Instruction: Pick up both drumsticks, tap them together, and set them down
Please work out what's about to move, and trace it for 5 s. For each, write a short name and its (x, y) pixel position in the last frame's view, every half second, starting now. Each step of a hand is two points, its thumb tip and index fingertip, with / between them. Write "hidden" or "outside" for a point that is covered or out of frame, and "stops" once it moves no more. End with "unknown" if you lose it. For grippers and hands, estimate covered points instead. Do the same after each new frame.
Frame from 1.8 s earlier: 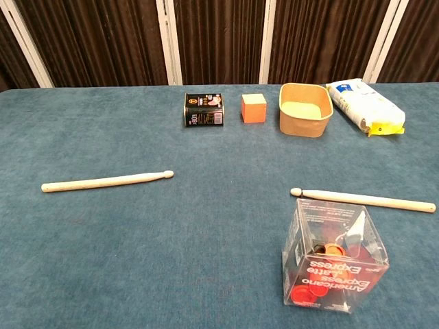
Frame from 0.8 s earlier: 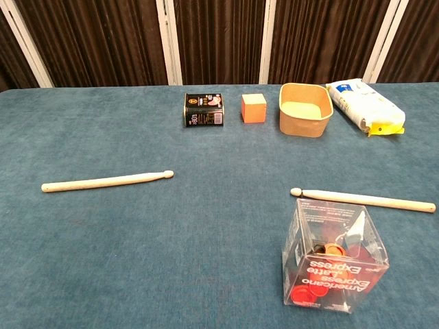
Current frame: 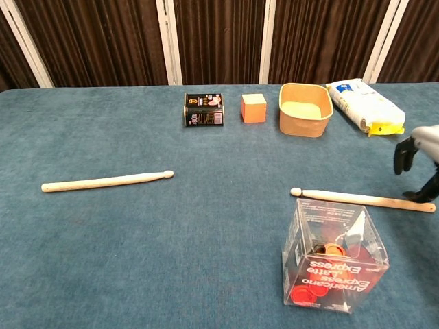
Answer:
wooden drumstick with black ring: (364, 200) (364, 200) (364, 200) (364, 201) (362, 199) (364, 196) (355, 168) (371, 63) hidden hidden hidden
left robot hand: outside outside outside outside outside outside outside outside outside (0, 173)/(3, 152) (51, 173)/(50, 158)
right robot hand: (404, 195)/(398, 173) (390, 205)/(388, 187) (385, 209)/(386, 195) (384, 210)/(386, 198) (379, 210)/(384, 198) (379, 208)/(385, 196) (372, 183)/(378, 170) (391, 91)/(401, 75) outside outside outside

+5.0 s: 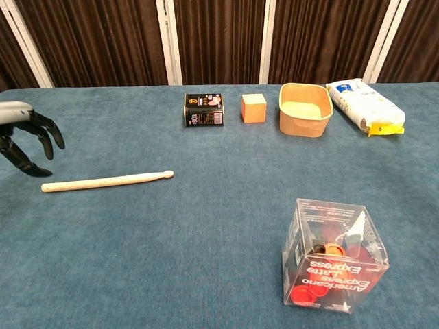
wooden drumstick with black ring: hidden hidden hidden hidden hidden hidden hidden hidden (362, 19) (340, 22) (321, 22)
plain wooden drumstick: (107, 182) (107, 182) (106, 182) (105, 184) (104, 185) (102, 183) (97, 170) (94, 135) (104, 69) (110, 41) (147, 36)
left robot hand: (51, 173)/(50, 158) (65, 186)/(63, 174) (71, 191)/(67, 180) (78, 195)/(72, 185) (87, 197)/(78, 186) (87, 195)/(77, 185) (83, 183)/(71, 173) (79, 150)/(64, 141) (79, 100)/(67, 84) (93, 71)/(80, 56) (132, 64)/(119, 50)
right robot hand: outside outside outside outside outside outside outside outside (340, 1)/(350, 0) (326, 19)/(337, 7) (313, 26)/(324, 11)

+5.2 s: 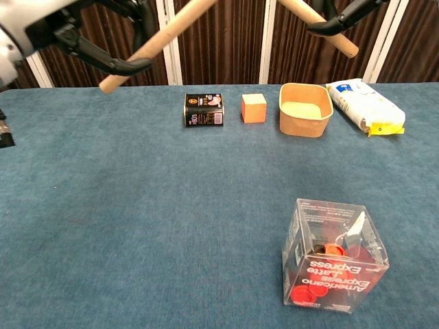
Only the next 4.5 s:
wooden drumstick with black ring: (315, 22) (304, 23) (306, 21) (343, 17) (368, 62) (367, 137) (350, 159) (347, 163) (339, 158) (340, 161)
plain wooden drumstick: (165, 36) (198, 36) (202, 32) (194, 42) (79, 108) (65, 164) (68, 176) (76, 180) stops
left robot hand: (150, 62)/(137, 49) (187, 61)/(170, 51) (195, 53)/(177, 45) (169, 74)/(156, 60) (50, 125)/(37, 111) (36, 173)/(26, 159) (39, 181)/(35, 168) (34, 181)/(42, 154) (23, 176)/(41, 123) outside
right robot hand: (308, 28)/(319, 12) (298, 31)/(308, 15) (296, 26)/(306, 10) (325, 16)/(338, 0) (391, 78)/(399, 63) (385, 146)/(388, 131) (371, 166)/(372, 153) (376, 173)/(374, 158) (386, 173)/(376, 154) outside

